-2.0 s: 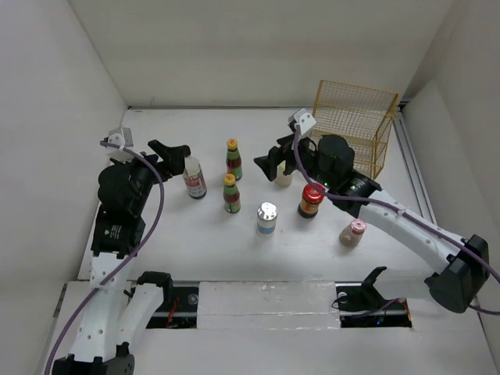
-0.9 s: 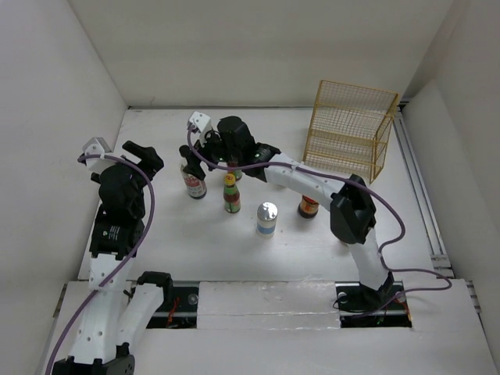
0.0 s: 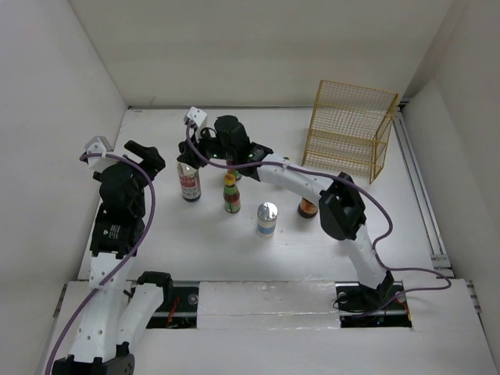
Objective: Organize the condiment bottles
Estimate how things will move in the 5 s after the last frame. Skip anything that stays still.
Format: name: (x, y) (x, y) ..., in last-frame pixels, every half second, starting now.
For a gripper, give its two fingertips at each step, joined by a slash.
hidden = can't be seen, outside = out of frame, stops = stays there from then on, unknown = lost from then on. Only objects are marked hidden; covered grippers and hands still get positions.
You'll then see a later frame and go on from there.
clear bottle with black cap: (188, 174) (238, 76) (338, 75) (340, 88) (336, 101) (334, 109) stops
green-label sauce bottle with yellow cap: (234, 160) (234, 160) (234, 160) (234, 160) (234, 160) (234, 160) (234, 160) (234, 160) (236, 154) (239, 145) (242, 136)
robot's left gripper: (132, 164)/(153, 148) (135, 163)/(156, 147) (140, 162)/(161, 147) (142, 160)/(163, 146) (143, 160)/(164, 146) (145, 158)/(166, 145) stops
robot's right gripper: (177, 158)/(181, 150) (241, 53)/(250, 47) (338, 33)/(348, 32) (353, 33)/(363, 32) (341, 61)/(350, 60) (335, 85)/(344, 84) (334, 61)/(354, 59) (239, 138)/(253, 125) (229, 149)/(242, 137) (225, 145)/(231, 140) (230, 133)/(236, 128)

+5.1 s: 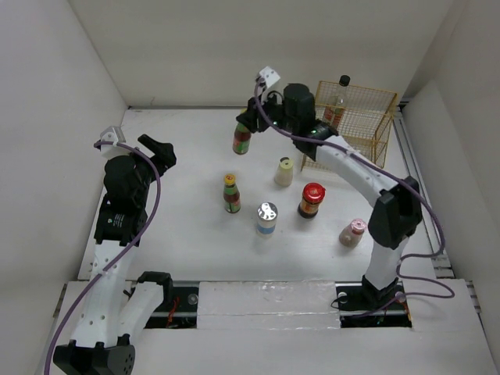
green-label sauce bottle with yellow cap: (243, 134) (315, 96) (367, 85) (365, 91) (356, 115) (352, 121) stops
green-label sauce bottle with yellow cap: (231, 195) (231, 195) (231, 195) (231, 195) (231, 195) (231, 195) (231, 195) (231, 195) (231, 195) (230, 195) (269, 163)
robot's right gripper: (238, 116)/(245, 110) (342, 56)/(353, 54) (375, 48)/(386, 48) (368, 62)/(378, 62) (356, 94)/(366, 95) (353, 98)/(365, 99) (350, 79)/(356, 79) (252, 173)/(266, 159) (225, 196)/(237, 179) (220, 188)/(226, 180) (253, 131)/(261, 123)

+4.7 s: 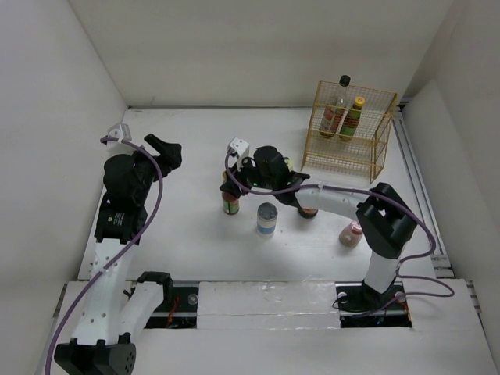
green-label sauce bottle with yellow cap: (230, 195) (291, 145) (334, 113) (334, 114) (320, 131) (321, 130) (325, 130) stops
blue-label shaker with silver lid: (266, 220) (266, 220) (266, 220) (266, 220) (266, 220) (266, 220) (266, 220) (266, 220) (278, 196) (292, 165) (306, 134)
robot's right gripper: (220, 186)/(226, 178) (291, 101)/(302, 95) (333, 95)/(345, 94) (333, 90)/(344, 89) (316, 115)/(326, 114) (313, 115)/(327, 114) (318, 98)/(338, 96) (284, 159)/(298, 152) (262, 215)/(279, 195) (259, 215)/(270, 204) (293, 139)/(312, 132)

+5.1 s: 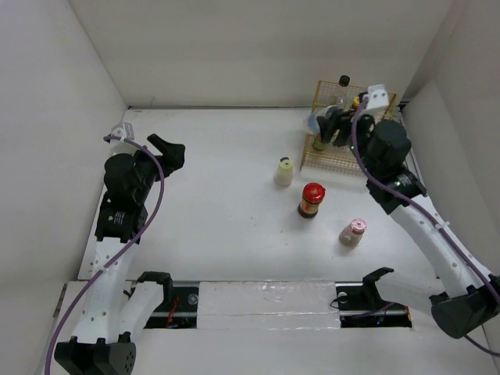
blue-label shaker with silver lid: (324, 120) (358, 122) (353, 122) (345, 133) stops
dark jar with red lid: (311, 201) (311, 201) (311, 201) (311, 201) (311, 201) (311, 201) (312, 200) (314, 200) (335, 176) (374, 129) (375, 123)
robot's right gripper: (317, 117)/(337, 112) (358, 110)/(377, 111) (352, 108)/(369, 109) (339, 121)/(356, 122) (337, 121)/(358, 122) (339, 129)/(343, 129) (303, 193)/(328, 186) (304, 196)/(323, 191) (323, 165)/(344, 163) (374, 117)/(395, 122) (375, 104)/(395, 108)

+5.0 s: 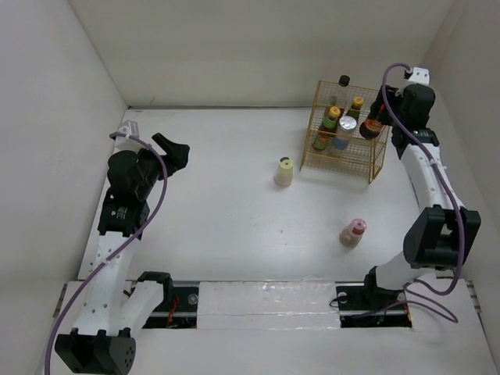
dark jar with red lid: (375, 123) (366, 141) (362, 140) (362, 140) (362, 140) (362, 140) (362, 140) hidden hidden (362, 140) (362, 140)
cream shaker with pale yellow cap: (284, 172) (284, 172) (284, 172) (284, 172) (284, 172) (285, 170) (293, 159) (318, 146) (329, 145) (325, 154) (325, 153)
robot's right gripper: (374, 105)/(394, 109) (363, 126)/(382, 130) (360, 124)/(382, 128) (324, 124)/(326, 124) (274, 175)/(295, 169) (277, 164)/(294, 161) (295, 136)/(309, 133) (332, 124)/(346, 124) (327, 137)/(340, 137) (319, 145)/(339, 145) (339, 144)/(366, 147)

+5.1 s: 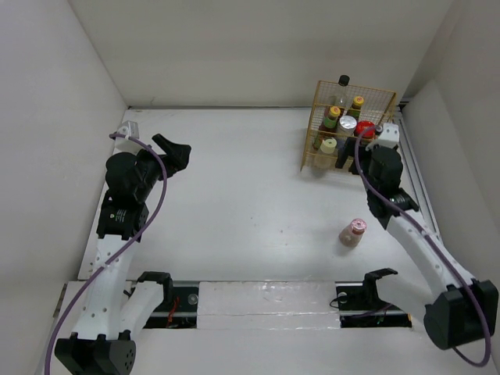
spice shaker with pink cap: (352, 233) (352, 233) (352, 233) (352, 233) (351, 222) (354, 181) (362, 147) (362, 142) (361, 143) (359, 144) (356, 145)
robot's left gripper: (168, 154)/(188, 146) (166, 157)/(188, 148) (167, 165)/(193, 160) (163, 168)/(190, 163) stops
robot's right gripper: (340, 148)/(367, 152) (352, 192)/(376, 198) (350, 218)/(376, 223) (348, 222)/(372, 227) (348, 224)/(363, 227) (355, 167)/(371, 169) (361, 143)/(377, 144) (359, 136)/(373, 138) (358, 139)/(373, 140) (355, 148)/(369, 150) (353, 139)/(367, 141)

